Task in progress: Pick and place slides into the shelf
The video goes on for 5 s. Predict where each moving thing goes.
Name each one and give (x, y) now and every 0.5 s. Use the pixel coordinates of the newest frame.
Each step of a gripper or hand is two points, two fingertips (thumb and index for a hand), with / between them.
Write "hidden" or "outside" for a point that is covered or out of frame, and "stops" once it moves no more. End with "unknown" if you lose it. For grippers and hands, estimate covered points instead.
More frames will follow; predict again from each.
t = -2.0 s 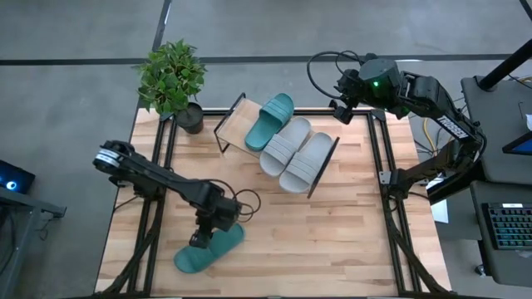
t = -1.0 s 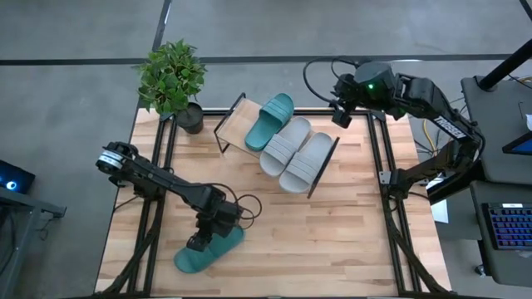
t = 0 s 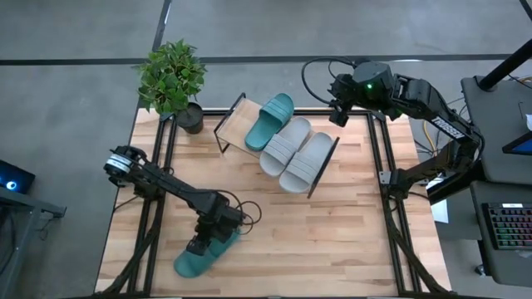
teal slide sandal: (206, 250) (208, 231) (220, 204) (236, 174) (236, 147) (231, 137) (227, 128) (226, 125) stops
robot's left gripper: (201, 248)/(200, 250) (203, 243)/(203, 244) (212, 215)/(212, 215) (234, 190)/(234, 190) (240, 166)/(240, 166) (236, 151)/(236, 151) (235, 147)/(235, 147) (235, 143)/(235, 143) stops
robot's right gripper: (328, 89)/(330, 86) (328, 89)/(330, 86) (328, 88)/(330, 85) (322, 78)/(324, 75) (318, 78)/(320, 75) (306, 115)/(305, 111) (306, 127)/(303, 112) (293, 129)/(289, 109) (275, 136)/(271, 116) (266, 136)/(262, 117) (264, 133)/(262, 123)

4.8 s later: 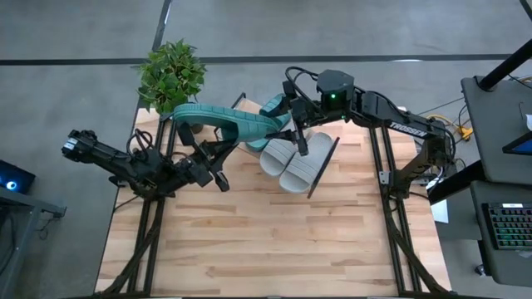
teal slide sandal: (229, 122) (228, 125) (231, 123) (245, 113) (261, 109) (272, 117) (281, 110) (285, 107) (281, 107) (284, 108) (286, 110)
robot's left gripper: (237, 140)/(237, 140) (238, 142)/(238, 142) (236, 139)/(240, 145) (218, 122)/(228, 136) (218, 123)/(225, 134) (224, 127)/(227, 135) (189, 96)/(204, 109) (183, 113)/(190, 132) (184, 112)/(188, 132) (204, 112)/(207, 129) (209, 102)/(209, 114)
robot's right gripper: (265, 136)/(261, 120) (263, 129)/(263, 127) (263, 127)/(263, 125) (278, 112)/(278, 110) (294, 103)/(294, 101) (302, 117)/(302, 115) (313, 111)/(312, 110) (317, 108)/(317, 107) (312, 109)/(312, 107) (312, 110)/(312, 108) (318, 110)/(318, 108)

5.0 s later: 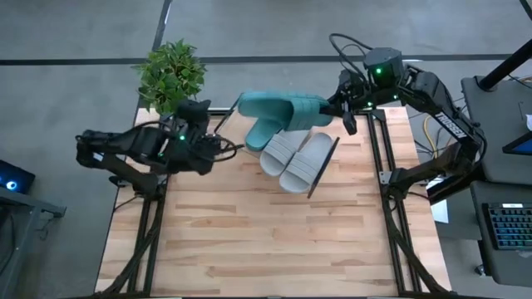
teal slide sandal: (286, 110) (288, 111) (290, 111) (290, 113) (287, 114) (285, 115) (285, 115) (280, 104) (276, 90) (273, 81) (268, 79)
robot's left gripper: (210, 101)/(210, 113) (235, 122)/(233, 131) (241, 120)/(240, 126) (243, 112)/(241, 114) (251, 112)/(249, 112) (250, 105)/(250, 106) (252, 104)/(252, 104) (242, 95)/(242, 96) (217, 81)/(218, 82) (243, 89)/(245, 91) (237, 96)/(239, 99)
robot's right gripper: (317, 111)/(317, 109) (322, 109)/(322, 107) (323, 116)/(323, 115) (321, 118)/(321, 117) (317, 117)/(317, 116) (316, 119)/(316, 118) (317, 120)/(316, 119) (317, 103)/(318, 98) (327, 88)/(328, 84) (329, 92)/(329, 88) (334, 84)/(335, 80)

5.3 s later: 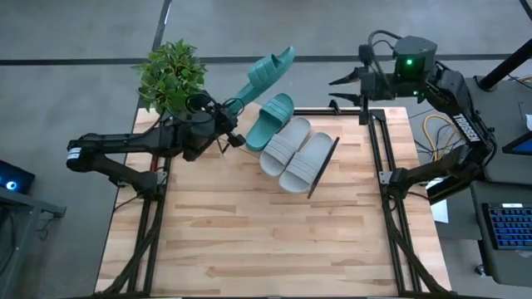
teal slide sandal: (260, 79) (265, 86) (269, 94) (270, 95) (270, 95) (270, 95) (268, 91) (269, 100) (269, 121) stops
human hand: outside outside outside outside outside outside outside (360, 297)/(371, 291) (323, 292)/(334, 281) stops
robot's left gripper: (235, 100)/(237, 103) (237, 103)/(239, 106) (241, 111)/(243, 114) (242, 113)/(243, 116) (242, 113)/(243, 115) (241, 112)/(244, 116) (225, 97)/(234, 113) (207, 106)/(218, 124) (219, 131)/(225, 151) (223, 134)/(231, 153) (223, 140)/(233, 156)
robot's right gripper: (328, 93)/(329, 86) (311, 83)/(313, 59) (301, 82)/(301, 59) (293, 88)/(291, 67) (294, 88)/(292, 75) (295, 86)/(295, 85) (297, 84)/(297, 82) (301, 94)/(300, 93) (296, 105)/(295, 104) stops

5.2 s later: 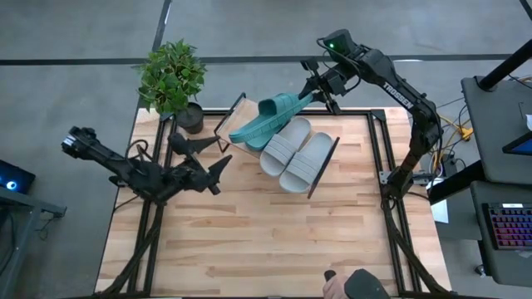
teal slide sandal: (271, 117) (266, 126) (263, 135) (263, 133) (263, 131) (255, 123) (250, 114) (249, 107) (250, 99) (253, 103) (245, 96)
human hand: (324, 289)/(335, 278) (316, 296)/(327, 285) (313, 297)/(322, 291) (314, 297)/(324, 291) (318, 297)/(328, 293) outside outside outside outside outside outside
robot's left gripper: (220, 138)/(231, 155) (223, 139)/(233, 159) (229, 139)/(238, 158) (235, 143)/(243, 163) (243, 146)/(244, 149) (240, 140)/(241, 143) (231, 125)/(232, 127) (239, 123)/(240, 125) (243, 115)/(244, 116) (247, 117)/(247, 118) (241, 114)/(241, 115)
robot's right gripper: (297, 104)/(297, 103) (292, 111)/(291, 110) (289, 117)/(289, 116) (289, 117)/(288, 115) (288, 116)/(287, 115) (287, 102)/(284, 95) (296, 71)/(296, 61) (305, 80)/(304, 72) (304, 85)/(304, 77) (304, 89)/(303, 81) (304, 90)/(303, 83)

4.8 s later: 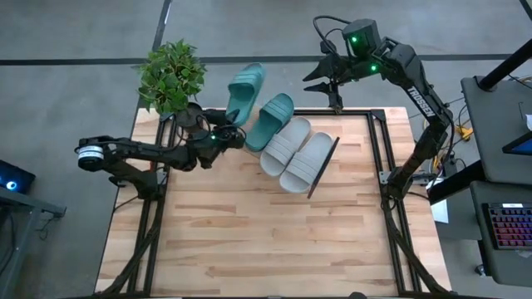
teal slide sandal: (245, 94) (244, 99) (246, 104) (248, 109) stops
robot's left gripper: (239, 111)/(240, 112) (239, 114)/(240, 116) (240, 119)/(240, 121) (242, 124)/(242, 125) (240, 121)/(240, 123) (241, 124)/(241, 125) (239, 123)/(238, 130) (234, 128)/(234, 136) (229, 133)/(231, 143) (220, 126)/(228, 136) (218, 129)/(226, 139)
robot's right gripper: (304, 90)/(303, 83) (305, 91)/(304, 84) (306, 92)/(305, 86) (306, 92)/(305, 86) (306, 93)/(305, 87) (306, 92)/(305, 87) (306, 92)/(305, 87) (305, 92)/(305, 87) (305, 92)/(304, 87) (281, 77)/(281, 76) (261, 68)/(261, 68)

